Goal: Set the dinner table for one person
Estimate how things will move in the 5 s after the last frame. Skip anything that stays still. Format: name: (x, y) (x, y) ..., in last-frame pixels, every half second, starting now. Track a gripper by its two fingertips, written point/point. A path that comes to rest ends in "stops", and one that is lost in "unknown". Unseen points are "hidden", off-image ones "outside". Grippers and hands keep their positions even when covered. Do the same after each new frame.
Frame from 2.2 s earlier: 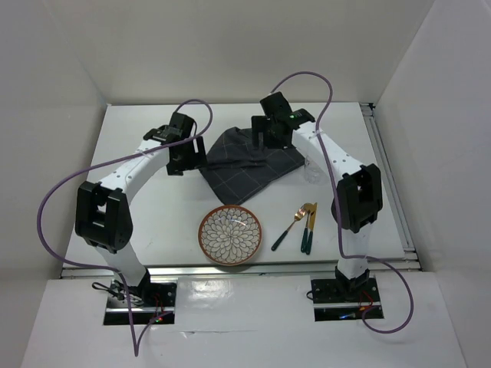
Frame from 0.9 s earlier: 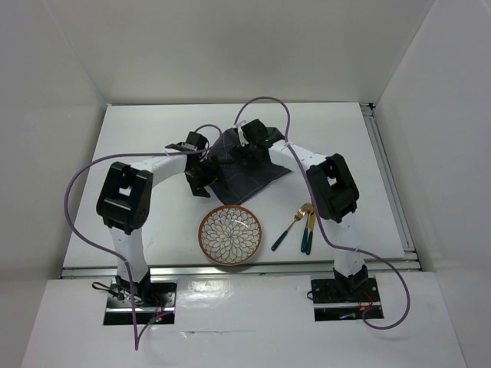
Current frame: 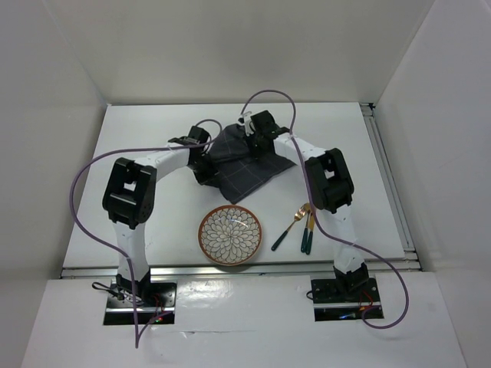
dark checked cloth placemat: (246, 163) (237, 157) (209, 134) (228, 132) (259, 171) (259, 186) (260, 185) stops
robot's left gripper: (218, 185)/(218, 185) (196, 147)/(196, 147) (164, 118)/(164, 118) (144, 109)/(144, 109) (139, 103)/(139, 103) (194, 165)/(194, 165) (233, 214)/(250, 221) (257, 216)/(276, 232) (262, 217)/(276, 236) (260, 219)/(271, 235) (262, 217)/(262, 217)
robot's right gripper: (252, 155)/(252, 155) (250, 125)/(250, 125) (251, 97)/(251, 97) (260, 104)/(260, 104) (262, 121)/(262, 121) (253, 129)/(253, 129) (263, 129)/(263, 129) (265, 132)/(265, 132) stops

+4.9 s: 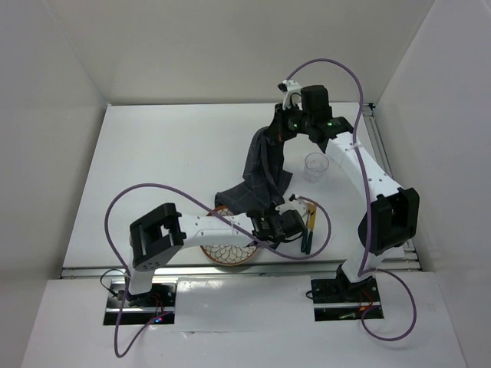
dark checked cloth placemat: (260, 183) (239, 164) (218, 146) (214, 144) (215, 149) (216, 150) (216, 151) (222, 157) (231, 166) (233, 170) (233, 170)
robot's left gripper: (262, 218)/(262, 218) (209, 137)/(209, 137) (160, 115)/(160, 115) (152, 101)/(152, 101) (159, 128)/(179, 120) (167, 150)/(167, 150) (169, 168)/(169, 168) (174, 174)/(174, 174) (184, 186)/(184, 186) (186, 190)/(186, 190) (181, 169)/(189, 166)
robot's right gripper: (267, 132)/(267, 132) (271, 126)/(271, 126) (283, 118)/(283, 118) (272, 115)/(272, 115) (261, 125)/(278, 125) (253, 149)/(253, 149) (256, 165)/(256, 165) (266, 172)/(266, 172) (279, 185)/(279, 185) (282, 187)/(282, 187) (282, 156)/(286, 156)

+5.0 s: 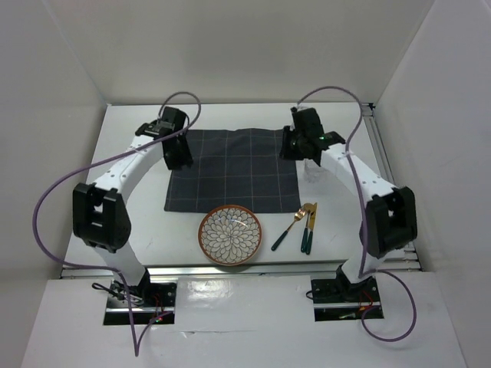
clear drinking glass: (315, 168) (315, 168) (315, 168) (295, 144) (279, 131) (278, 137) stops
floral plate with orange rim: (229, 235) (229, 235) (229, 235) (229, 235) (229, 235) (229, 235) (229, 235) (232, 223) (231, 172) (233, 168) (235, 167)
robot's left gripper: (181, 169)/(189, 166) (172, 160)/(191, 155) (179, 168)/(197, 164) (184, 170)/(201, 166) (183, 200)/(207, 194) (185, 231)/(208, 225) (197, 243)/(211, 239) (206, 228)/(206, 228) (208, 169)/(208, 169) (212, 174)/(212, 174) (208, 175)/(218, 169)
robot's right gripper: (282, 155)/(286, 156) (326, 155)/(347, 165) (321, 166)/(329, 170) (314, 146)/(315, 146) (288, 133)/(288, 133) (279, 133)/(296, 137) (284, 118)/(306, 124) (299, 123)/(323, 130) (308, 187)/(325, 194) (300, 210)/(312, 216) (282, 222)/(295, 227)

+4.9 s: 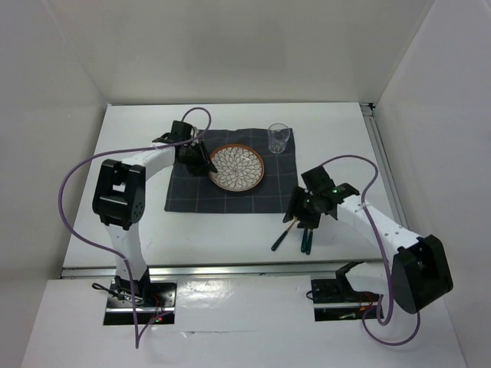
gold fork with green handle: (288, 229) (288, 229) (280, 223) (209, 169) (183, 164) (187, 167) stops
gold spoon with green handle: (306, 228) (306, 228) (306, 228) (306, 228) (306, 228) (306, 228) (306, 228) (306, 228) (306, 226) (305, 219) (287, 193)
robot's left gripper: (211, 174)/(217, 171) (198, 170)/(217, 164) (183, 139)/(205, 133) (157, 129)/(180, 121) (150, 141)/(173, 132) (149, 143)/(172, 134) (143, 137)/(166, 127) (150, 140)/(173, 131) (154, 143)/(177, 133) stops
robot's right gripper: (284, 220)/(298, 226) (275, 233)/(288, 238) (277, 229)/(277, 229) (202, 173)/(204, 173) (184, 170)/(185, 170) (181, 169)/(191, 169) (235, 165)/(248, 166) (296, 228)/(309, 234) (298, 234)/(307, 238) (300, 231)/(304, 233) (283, 190)/(287, 191)

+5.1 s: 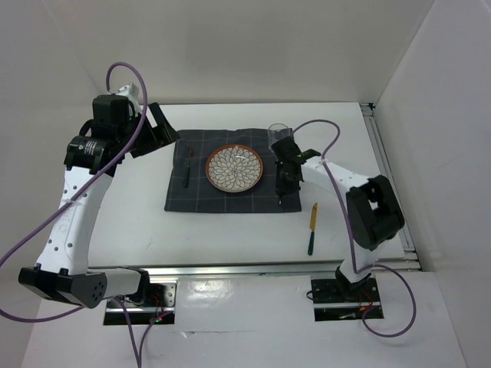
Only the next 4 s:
gold knife with green handle: (313, 228) (313, 228) (313, 228) (313, 228) (314, 228) (301, 199) (284, 174) (281, 178) (281, 178)
robot's right gripper: (279, 192)/(283, 192) (273, 189)/(277, 189) (275, 179)/(289, 181) (306, 224)/(321, 234) (303, 237)/(312, 244) (299, 205)/(301, 206) (282, 189)/(285, 189) (276, 185)/(295, 187) (329, 156)/(352, 171)

